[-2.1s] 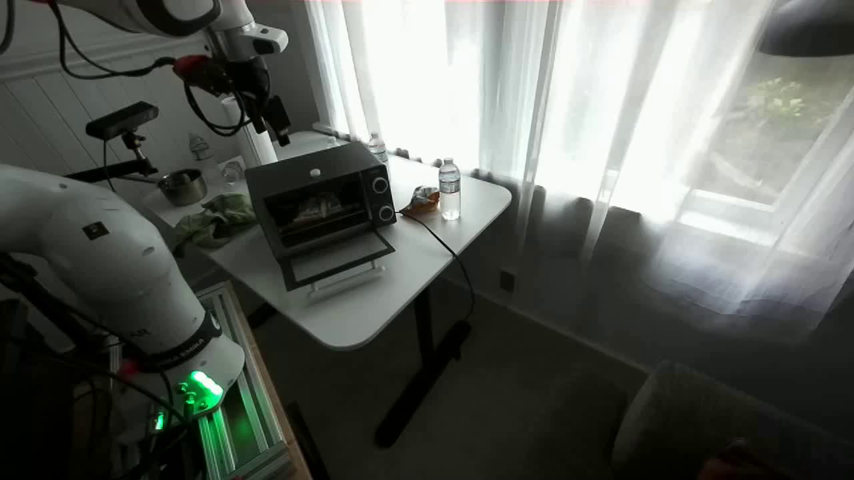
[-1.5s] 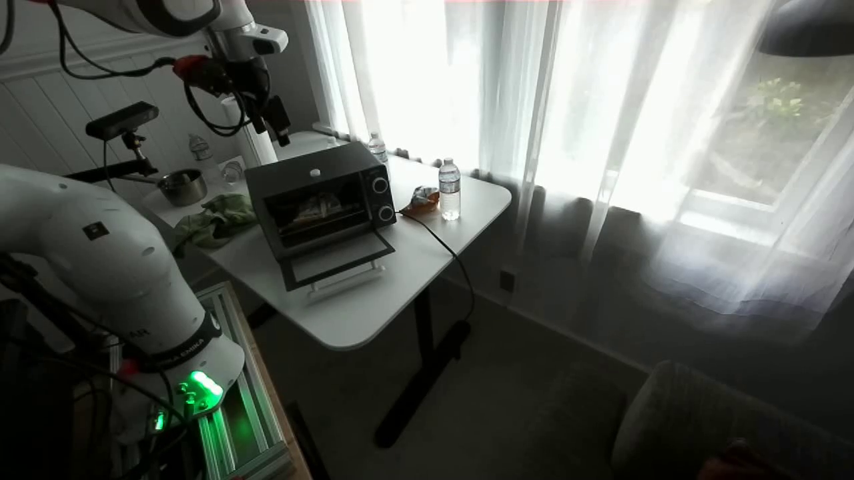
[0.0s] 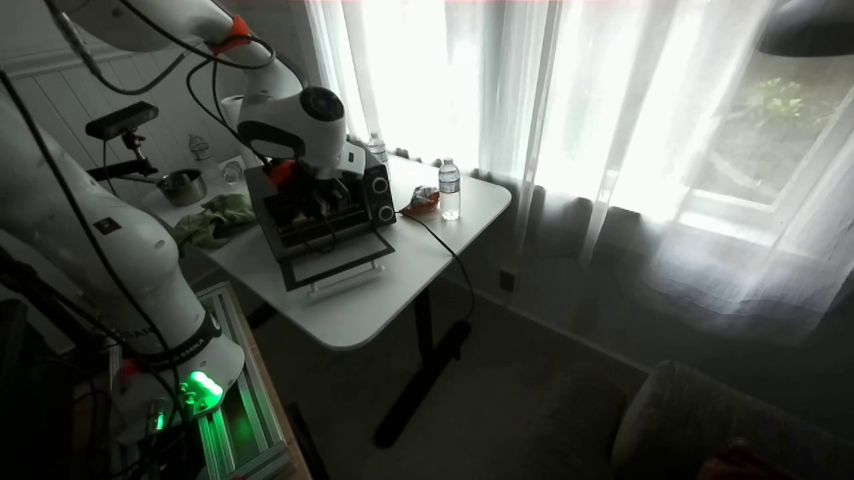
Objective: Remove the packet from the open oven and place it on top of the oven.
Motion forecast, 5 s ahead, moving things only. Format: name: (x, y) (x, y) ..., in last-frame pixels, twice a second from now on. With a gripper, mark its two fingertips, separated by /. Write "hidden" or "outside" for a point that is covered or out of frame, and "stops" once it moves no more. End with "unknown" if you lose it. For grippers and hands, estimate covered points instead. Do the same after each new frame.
orange snack packet: (316, 211) (316, 211) (316, 211) (316, 211) (316, 211) (316, 211) (316, 211) (316, 211) (316, 211) (312, 215) (302, 224)
gripper: (332, 210)/(309, 187) (333, 215)/(310, 191) (337, 219)/(315, 194) (338, 222)/(322, 201) (340, 217)/(332, 205) (344, 214)/(337, 203) (342, 211)/(335, 201) (338, 214)/(331, 201) (332, 206)/(332, 206) (325, 205)/(325, 204) (308, 220)/(308, 220)

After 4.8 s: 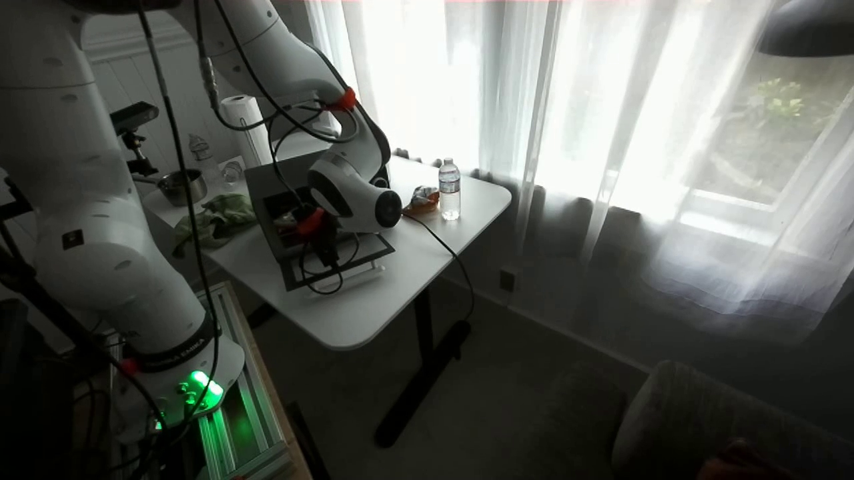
orange snack packet: (306, 221) (297, 228) (318, 202) (326, 174) (306, 148) (313, 146) (320, 147) (327, 155) stops
gripper: (310, 216)/(310, 216) (311, 218)/(310, 218) (327, 182)/(326, 182) (313, 143)/(312, 142) (289, 116)/(288, 116) (297, 108)/(296, 108) (316, 122)/(315, 122) (333, 134)/(333, 133) (347, 144)/(346, 144) (349, 160)/(344, 153) (355, 161)/(336, 140)

